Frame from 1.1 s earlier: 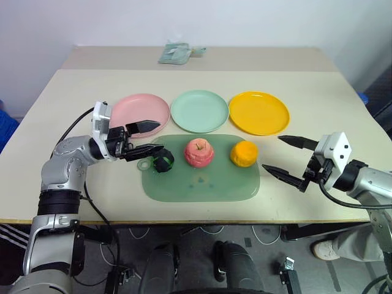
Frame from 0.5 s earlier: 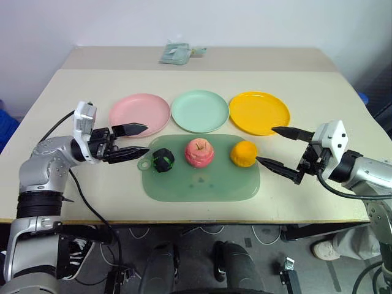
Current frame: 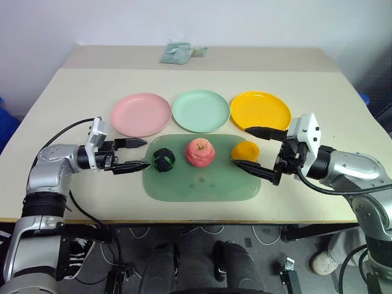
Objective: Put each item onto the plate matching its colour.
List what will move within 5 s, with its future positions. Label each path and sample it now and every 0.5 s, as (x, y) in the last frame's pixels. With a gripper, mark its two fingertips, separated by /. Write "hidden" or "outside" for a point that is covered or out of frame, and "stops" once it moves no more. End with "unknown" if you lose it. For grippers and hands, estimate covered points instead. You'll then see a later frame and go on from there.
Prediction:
dark green striped ball: (164, 160) (164, 160) (164, 160) (169, 147) (183, 99) (193, 109) (193, 118) stops
pink apple: (200, 153) (200, 153) (200, 153) (200, 153) (200, 153) (200, 153) (200, 153) (192, 146) (174, 128) (156, 111) (134, 107)
left gripper: (148, 142)/(151, 164) (162, 143)/(165, 166) (170, 146)/(173, 168) (174, 140)/(179, 152) (182, 89)/(194, 99) (190, 89)/(206, 97) (194, 95)/(205, 111) (190, 117)/(193, 137) (169, 106)/(178, 122) (148, 95)/(163, 108) (120, 94)/(140, 100)
right gripper: (244, 129)/(230, 160) (241, 129)/(227, 159) (241, 134)/(227, 164) (246, 123)/(229, 152) (264, 93)/(239, 114) (269, 94)/(244, 114) (263, 108)/(240, 131) (252, 124)/(235, 151) (251, 117)/(232, 144) (249, 110)/(228, 137) (246, 107)/(226, 133)

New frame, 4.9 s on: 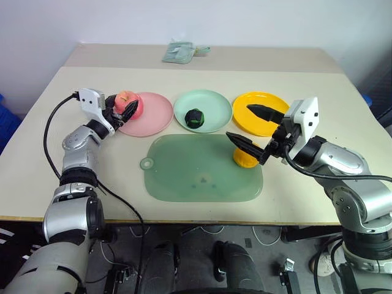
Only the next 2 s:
pink apple: (129, 105) (156, 114) (154, 104) (151, 102) (151, 102)
yellow-orange fruit: (244, 154) (244, 154) (242, 153) (250, 134) (265, 107)
left gripper: (119, 95)/(138, 100) (126, 91)/(148, 99) (156, 124)/(157, 144) (161, 123)/(167, 143) (167, 120)/(178, 139)
right gripper: (246, 106)/(225, 132) (247, 110)/(227, 135) (243, 140)/(228, 156) (253, 126)/(238, 140) (267, 102)/(253, 111)

